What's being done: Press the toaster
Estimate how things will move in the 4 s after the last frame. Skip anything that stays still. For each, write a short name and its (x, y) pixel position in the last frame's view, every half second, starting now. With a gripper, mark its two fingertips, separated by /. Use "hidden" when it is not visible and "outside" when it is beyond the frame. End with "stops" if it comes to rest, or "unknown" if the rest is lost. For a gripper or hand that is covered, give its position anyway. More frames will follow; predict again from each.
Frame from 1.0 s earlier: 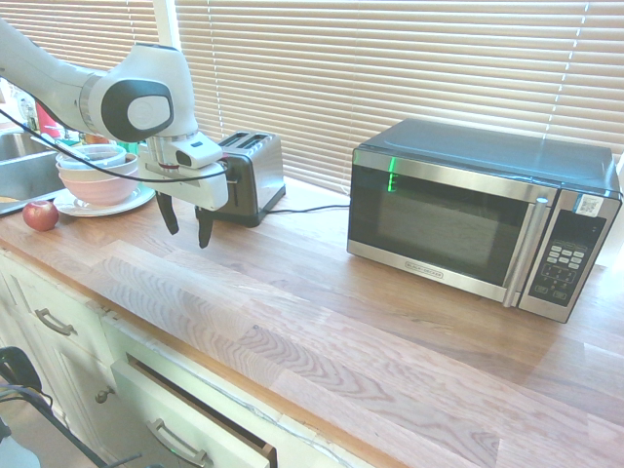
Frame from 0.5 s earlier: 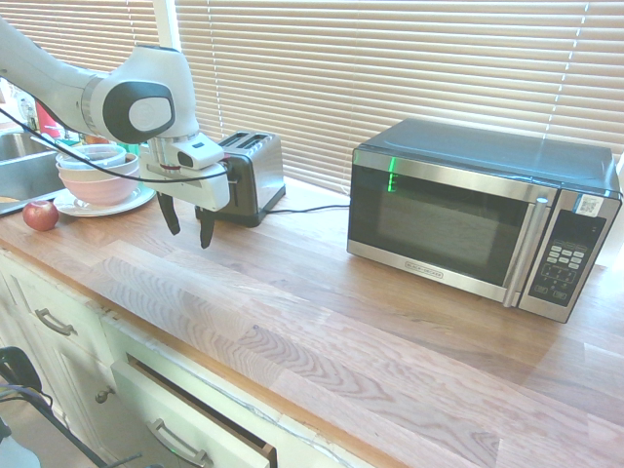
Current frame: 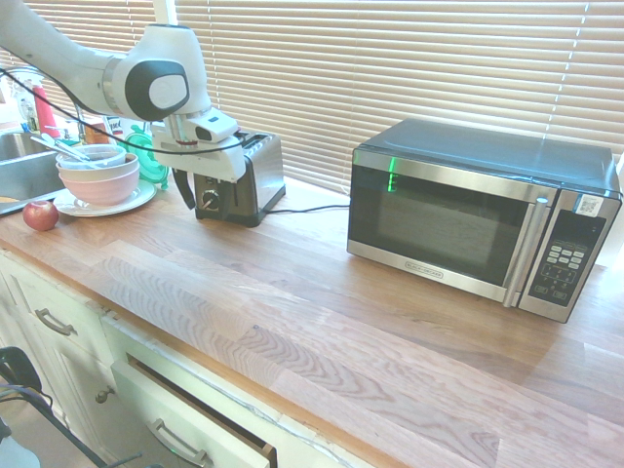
gripper: (228, 208)/(198, 199) (238, 181)/(208, 175) (242, 167)/(212, 162) (242, 168)/(214, 163) (237, 168)/(220, 165) (230, 167)/(226, 166) (228, 169)/(228, 169) (229, 175)/(229, 175) (234, 181)/(234, 181)

